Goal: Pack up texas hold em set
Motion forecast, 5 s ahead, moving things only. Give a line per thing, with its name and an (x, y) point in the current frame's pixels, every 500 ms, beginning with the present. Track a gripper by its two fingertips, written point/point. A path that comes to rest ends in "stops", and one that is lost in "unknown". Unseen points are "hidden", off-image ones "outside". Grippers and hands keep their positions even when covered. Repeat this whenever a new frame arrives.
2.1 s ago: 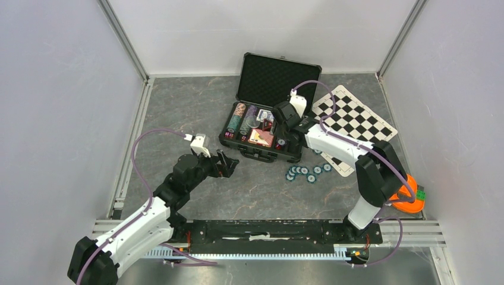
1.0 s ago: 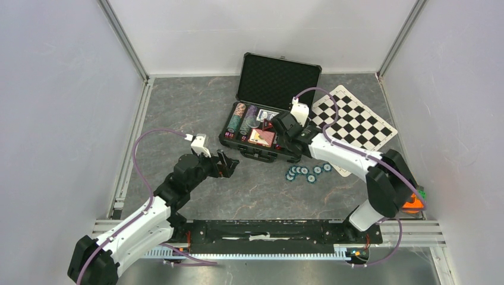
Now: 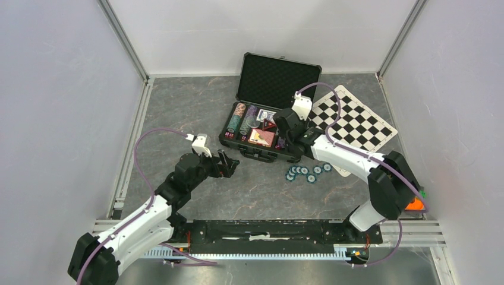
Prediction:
checkered chess mat: (346, 130) (346, 130) (346, 130) (346, 130) (346, 130) (346, 130) (344, 131) (337, 138) stops
teal poker chip: hidden (317, 150) hidden hidden hidden hidden hidden hidden hidden (313, 163) (315, 160)
left gripper: (239, 161)/(231, 176) (240, 162)/(231, 176) (240, 162)/(232, 176) (240, 162)/(231, 176) (239, 161)/(230, 176) (238, 161)/(229, 175) (235, 159)/(228, 174) (235, 159)/(227, 174) (245, 166)/(235, 181) (261, 182)/(248, 191) (266, 176)/(254, 183)
right gripper: (279, 139)/(285, 141) (280, 132)/(286, 134) (278, 137)/(285, 140) (278, 144)/(285, 147) (276, 147)/(283, 150) (273, 147)/(279, 150) (269, 149)/(275, 152) (253, 155)/(259, 160) (282, 147)/(286, 159) (323, 159)/(328, 167) (324, 146)/(331, 154)

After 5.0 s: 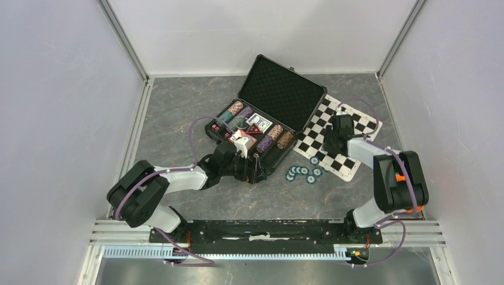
checkered chess mat: (337, 135) (332, 124) stops
teal poker chip: (314, 161) (320, 151) (319, 153) (319, 153) hidden hidden hidden hidden hidden hidden hidden
left gripper: (266, 176)/(254, 183) (265, 175)/(252, 183) (262, 173)/(248, 184) (257, 170)/(243, 182) (251, 168)/(240, 182) stops
right gripper: (324, 146)/(331, 154) (324, 137)/(333, 144) (320, 144)/(331, 150) (309, 153)/(322, 156) (298, 169)/(312, 169) (292, 173)/(307, 174) (289, 173)/(304, 173) (286, 174)/(301, 173) (284, 176)/(299, 174) (286, 179)/(300, 175) (289, 178)/(302, 174)

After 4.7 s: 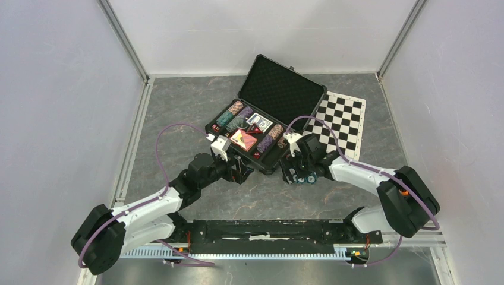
right gripper: (287, 181)/(300, 176) (292, 175)/(305, 173) (292, 173)/(305, 175) (287, 177)/(297, 185) (283, 178)/(293, 186) (282, 179)/(292, 187) (281, 180)/(292, 188) (281, 181)/(293, 184) (280, 181)/(291, 185) (280, 182)/(288, 188) (280, 183)/(287, 188)

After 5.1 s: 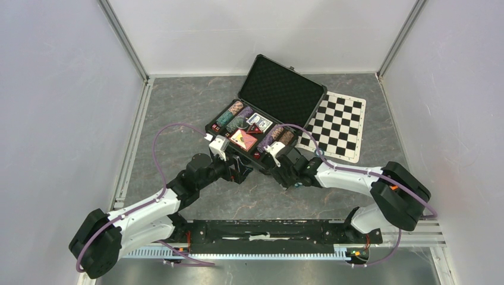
left gripper: (253, 168)/(240, 183) (253, 169)/(239, 183) (253, 169)/(239, 184) (253, 169)/(239, 183) (254, 160)/(242, 173) (248, 147)/(241, 161) (247, 142)/(240, 155) (254, 142)/(245, 154) (255, 143)/(249, 153) (255, 145)/(251, 152) (247, 147)/(246, 152)
right gripper: (280, 183)/(287, 188) (281, 183)/(287, 188) (282, 184)/(287, 188) (281, 182)/(286, 185) (279, 176)/(284, 179) (271, 166)/(276, 169) (263, 157)/(269, 161) (258, 151)/(263, 155) (256, 148)/(262, 152) (256, 146)/(262, 153) (258, 147)/(266, 156)

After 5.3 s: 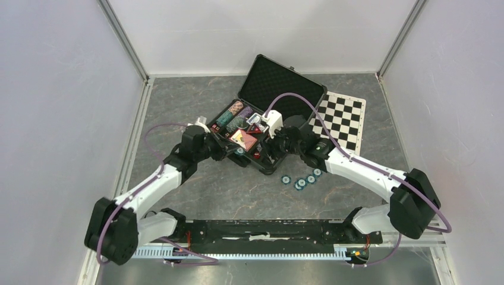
teal poker chip: (240, 151) (219, 152) (213, 154) (213, 154) (213, 154) (216, 154) (227, 154) (230, 155) (233, 156) (235, 156) hidden
left gripper: (239, 148)/(238, 154) (220, 149)/(218, 155) (213, 150)/(211, 157) (213, 151)/(211, 157) (214, 151)/(211, 157) (217, 151)/(214, 157) (227, 151)/(225, 157) (230, 152)/(228, 158) (233, 153)/(231, 158) (238, 155)/(236, 160) (253, 158)/(250, 163)
right gripper: (261, 149)/(270, 159) (256, 154)/(263, 161) (253, 155)/(258, 160) (250, 154)/(256, 159) (250, 153)/(256, 158) (260, 151)/(266, 155) (275, 154)/(281, 158) (274, 154)/(281, 159) (273, 154)/(281, 159) (275, 152)/(283, 162) (285, 154)/(292, 168)

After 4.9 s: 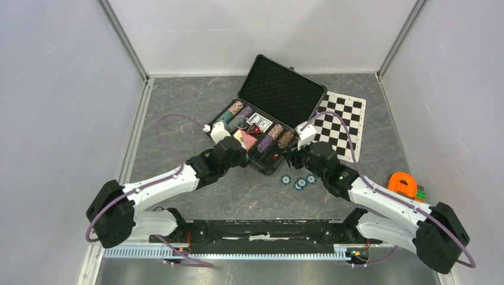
left gripper: (250, 158)/(247, 164) (266, 156)/(263, 162) (274, 155)/(270, 161) (276, 154)/(272, 162) (265, 146)/(260, 158) (253, 155)/(247, 172) (247, 166)/(237, 185) stops
right gripper: (283, 154)/(291, 167) (288, 155)/(296, 170) (290, 155)/(298, 171) (290, 155)/(298, 171) (289, 163)/(299, 178) (298, 164)/(311, 168) (313, 151)/(326, 156) (313, 147)/(327, 151) (312, 148)/(325, 152) (313, 149)/(325, 153) (316, 147)/(327, 150)

